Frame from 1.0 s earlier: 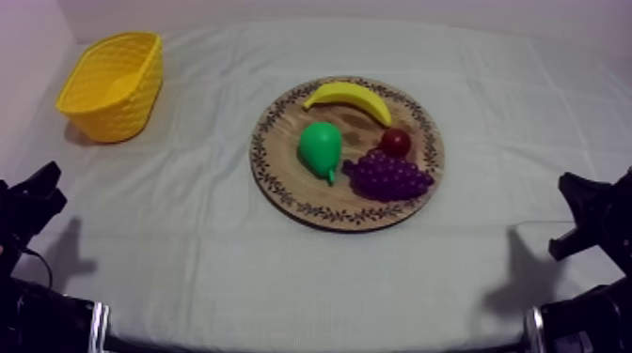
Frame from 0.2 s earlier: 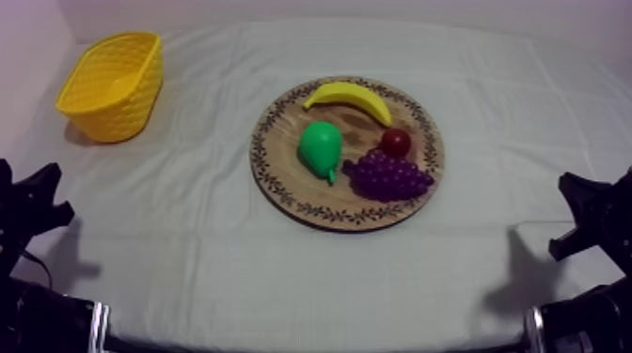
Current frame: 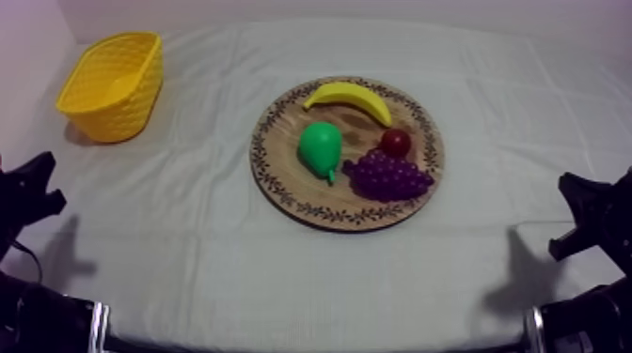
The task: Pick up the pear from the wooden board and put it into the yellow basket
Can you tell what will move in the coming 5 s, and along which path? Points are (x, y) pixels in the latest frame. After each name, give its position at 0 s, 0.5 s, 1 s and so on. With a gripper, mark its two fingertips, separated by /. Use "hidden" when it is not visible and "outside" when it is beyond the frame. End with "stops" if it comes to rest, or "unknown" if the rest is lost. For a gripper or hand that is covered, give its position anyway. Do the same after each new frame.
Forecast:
robot's left gripper: (55, 164)/(55, 164) (24, 79)/(24, 79) outside outside outside (284, 21)/(291, 22) (270, 53)/(312, 58) (270, 79)/(349, 90) (285, 110)/(354, 122) (291, 131)/(354, 145) (288, 149)/(342, 163)

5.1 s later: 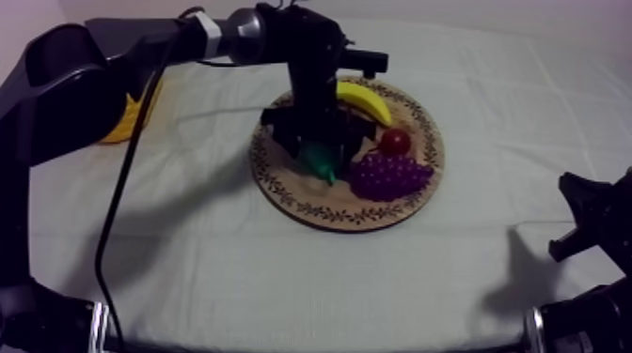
green pear: (319, 152) (306, 124) (277, 84) (181, 9) (110, 9) (100, 48) (112, 75) (116, 79) stops
robot's left gripper: (292, 151)/(343, 164) (296, 143)/(339, 153) (260, 95)/(309, 101) (157, 7)/outside (92, 3)/outside (82, 50)/(127, 42) (56, 34)/(103, 24) (12, 20)/(32, 11) outside (23, 143)/(23, 142) (57, 177)/(57, 177)

